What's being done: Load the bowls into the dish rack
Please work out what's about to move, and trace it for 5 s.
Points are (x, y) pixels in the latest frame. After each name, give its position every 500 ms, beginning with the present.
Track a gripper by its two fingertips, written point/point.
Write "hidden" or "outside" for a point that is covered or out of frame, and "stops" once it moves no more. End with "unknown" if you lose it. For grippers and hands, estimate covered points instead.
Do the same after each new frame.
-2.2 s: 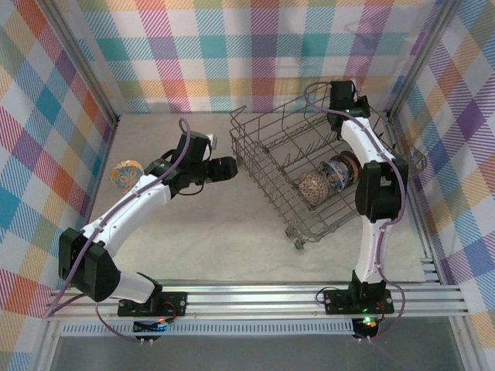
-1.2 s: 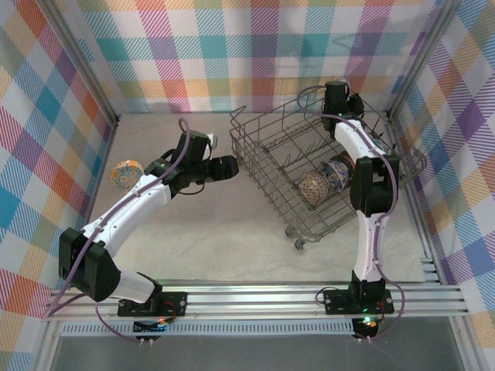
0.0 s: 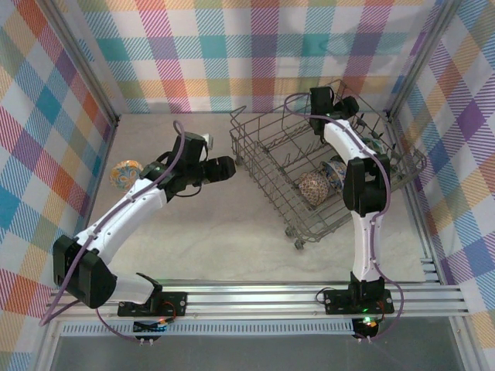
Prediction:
orange and blue floral bowl: (128, 175) hidden hidden (129, 175) (130, 175) (130, 175) (130, 175) (129, 174) (135, 171) (153, 157) (190, 140)
robot's left gripper: (212, 171)/(231, 167) (149, 176)/(168, 160) (133, 175)/(150, 160) (135, 169)/(146, 162) (139, 168)/(145, 164) (139, 165)/(145, 161) (140, 168)/(145, 165) (142, 167)/(144, 166) (139, 161)/(139, 160) (152, 141)/(152, 140) (196, 129)/(196, 128)
robot's right gripper: (336, 116)/(354, 105) (336, 112)/(365, 102) (311, 151)/(341, 140) (311, 153)/(340, 144) (307, 157)/(336, 146) (306, 156)/(335, 145) (306, 157)/(335, 146) (306, 157)/(335, 146) (305, 156)/(335, 147) (280, 146)/(309, 137) (216, 155)/(239, 143)

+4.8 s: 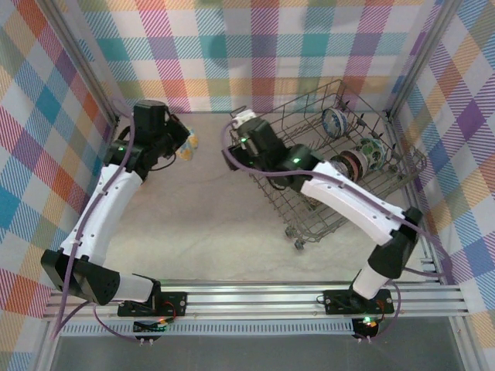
orange and blue floral bowl: (184, 144) (200, 135) (204, 129) (205, 125) (215, 124) hidden (340, 116) (334, 118) (326, 123) (316, 128) hidden
robot's left gripper: (183, 131)/(183, 130) (201, 127)/(201, 127) (203, 123)/(203, 123) (207, 121)/(207, 120) (192, 124)/(205, 110) (164, 125)/(180, 111) (170, 157)/(187, 146) (171, 166)/(188, 156) (171, 167)/(187, 156) (171, 167)/(188, 156) (163, 167)/(180, 155)
robot's right gripper: (231, 149)/(257, 137) (211, 148)/(233, 138) (214, 139)/(226, 135) (221, 132)/(221, 132) (234, 128)/(234, 128) (284, 105)/(284, 105) (346, 114)/(347, 114) (341, 120)/(341, 120) (335, 122)/(336, 122) (327, 126)/(328, 126) (316, 133)/(331, 128)

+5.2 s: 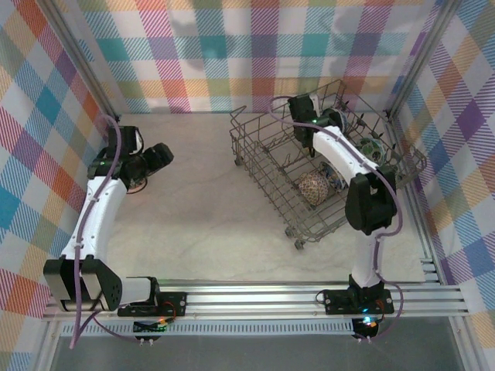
pink bowl with black floral interior: (131, 178) (131, 178) (131, 178) (131, 178) (138, 175) (157, 159) (182, 150) (198, 147) (202, 143) (206, 137) (210, 129)
robot's left gripper: (147, 168)/(167, 156) (125, 179)/(142, 165) (133, 173)/(148, 161) (143, 176)/(149, 171) (145, 173)/(145, 172) (152, 157)/(153, 156) (190, 130)/(191, 130) (201, 130)/(201, 130) (200, 127)/(200, 126) (201, 125)/(201, 125) (205, 125)/(207, 121)
robot's right gripper: (309, 128)/(334, 121) (289, 139)/(320, 132) (283, 152)/(313, 146) (278, 153)/(307, 145) (274, 154)/(303, 144) (261, 150)/(290, 138) (220, 153)/(244, 139) (206, 155)/(225, 146) (209, 149)/(224, 144) (210, 143)/(225, 140) (221, 136)/(222, 135)

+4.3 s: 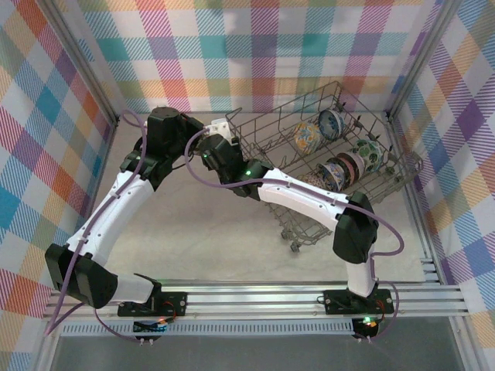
pink bowl with black floral interior: (204, 141) (209, 133) (213, 125) (217, 117) hidden hidden hidden hidden hidden hidden hidden
robot's left gripper: (200, 125)/(200, 124) (203, 124)/(203, 123) (208, 124)/(214, 114) (189, 105)/(200, 89) (179, 113)/(192, 98) (187, 136)/(201, 123) (188, 143)/(202, 130) (189, 142)/(203, 129) (189, 134)/(203, 122) stops
robot's right gripper: (210, 144)/(228, 139) (213, 140)/(221, 139) (232, 131)/(232, 131) (241, 116)/(241, 116) (280, 97)/(280, 97) (320, 110)/(320, 110) (320, 126)/(321, 126) (314, 132)/(315, 132) (307, 131)/(308, 131) (303, 132)/(304, 132) (292, 138)/(300, 133)

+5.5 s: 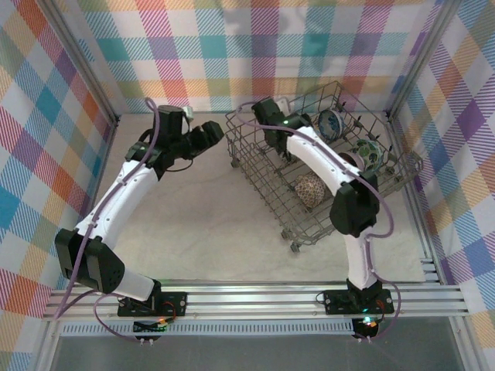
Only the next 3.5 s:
orange and blue floral bowl: hidden (306, 138) (297, 137) (287, 136) (274, 135) (266, 135) (263, 136) (261, 137)
pink bowl with black floral interior: (288, 146) (288, 146) (277, 144) (266, 141) (251, 139) (244, 138) (240, 138) (238, 138)
blue and white bowl: (331, 124) hidden hidden (313, 128) (302, 129) (296, 130) (292, 133) (290, 134)
grey wire dish rack: (321, 164) (321, 164) (307, 162) (294, 160) (273, 159) (262, 159) (256, 159) (252, 159)
brown lattice-patterned bowl: (310, 190) (310, 190) (291, 188) (272, 186) (250, 183) (239, 182) (232, 182) (229, 182)
white bowl with blue and yellow pattern: hidden (331, 177) (314, 177) (297, 178) (275, 177) (263, 177) (256, 177) (252, 178)
reddish-pink patterned bowl: hidden (342, 171) (326, 172) (310, 174) (289, 174) (277, 176) (270, 177) (266, 178)
plain lilac bowl: (353, 165) hidden hidden (318, 171) (300, 172) (289, 174) (283, 176) (279, 176)
green leaf-patterned bowl: (368, 155) (368, 155) (354, 160) (341, 164) (321, 167) (311, 170) (305, 173) (302, 175)
robot's left gripper: (206, 143)/(221, 133) (242, 156)/(262, 152) (248, 149)/(253, 148) (219, 137)/(223, 137) (176, 115)/(186, 114) (134, 119)/(163, 109) (127, 181)/(154, 170) (143, 201)/(169, 194)
robot's right gripper: (287, 132)/(307, 123) (324, 129)/(350, 124) (351, 137)/(379, 136) (370, 134)/(398, 137) (383, 149)/(410, 154) (354, 181)/(379, 185) (344, 183)/(372, 187) (335, 185)/(361, 189)

